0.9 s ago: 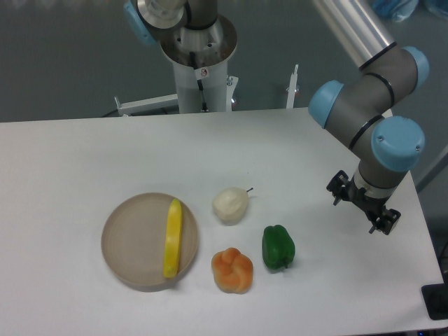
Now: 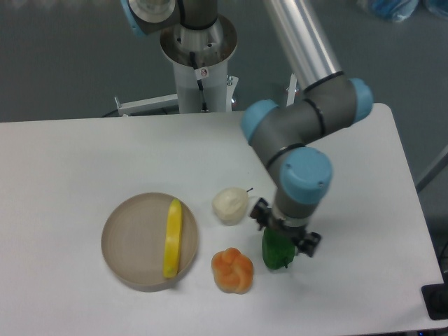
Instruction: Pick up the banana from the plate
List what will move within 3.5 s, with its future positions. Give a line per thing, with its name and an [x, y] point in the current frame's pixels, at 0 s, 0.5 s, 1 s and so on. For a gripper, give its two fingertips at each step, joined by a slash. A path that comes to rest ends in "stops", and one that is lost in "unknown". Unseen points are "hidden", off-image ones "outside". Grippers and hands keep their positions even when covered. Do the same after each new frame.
yellow banana: [172, 238] [172, 238] [172, 238] [172, 238] [169, 242] [199, 245] [269, 231] [319, 218]
gripper: [297, 252]/[263, 229] [200, 246]/[168, 224] [186, 252]/[151, 238] [184, 253]/[153, 240] [163, 250]/[163, 250] [181, 257]/[181, 257] [268, 244]/[268, 244] [341, 216]/[341, 216]

